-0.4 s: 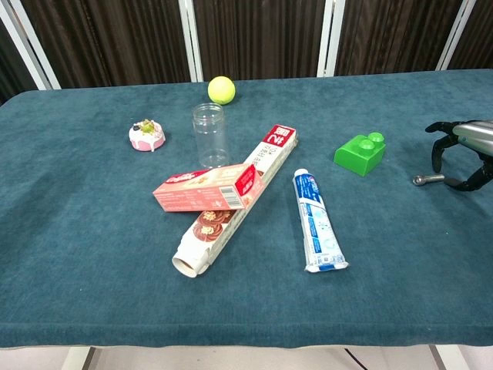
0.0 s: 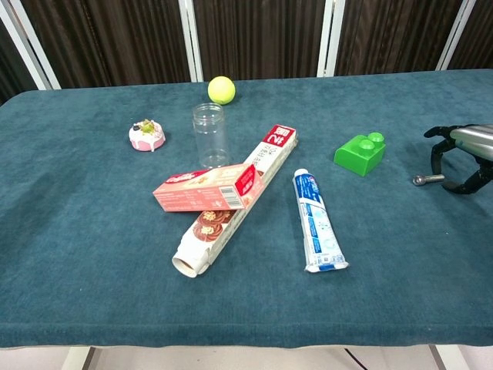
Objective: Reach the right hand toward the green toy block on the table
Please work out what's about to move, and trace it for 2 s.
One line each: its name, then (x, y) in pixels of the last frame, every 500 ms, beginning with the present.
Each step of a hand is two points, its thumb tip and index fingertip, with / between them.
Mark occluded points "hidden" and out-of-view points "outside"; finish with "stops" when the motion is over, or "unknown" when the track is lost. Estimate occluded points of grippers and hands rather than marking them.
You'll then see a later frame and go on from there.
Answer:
silver metal bolt: (428, 180) (430, 180) (425, 175) (417, 173) (412, 172)
five-fingered robot hand: (444, 184)/(437, 173) (441, 183)/(438, 175) (438, 174)/(436, 166) (428, 171)/(423, 161) (422, 170)/(415, 158)

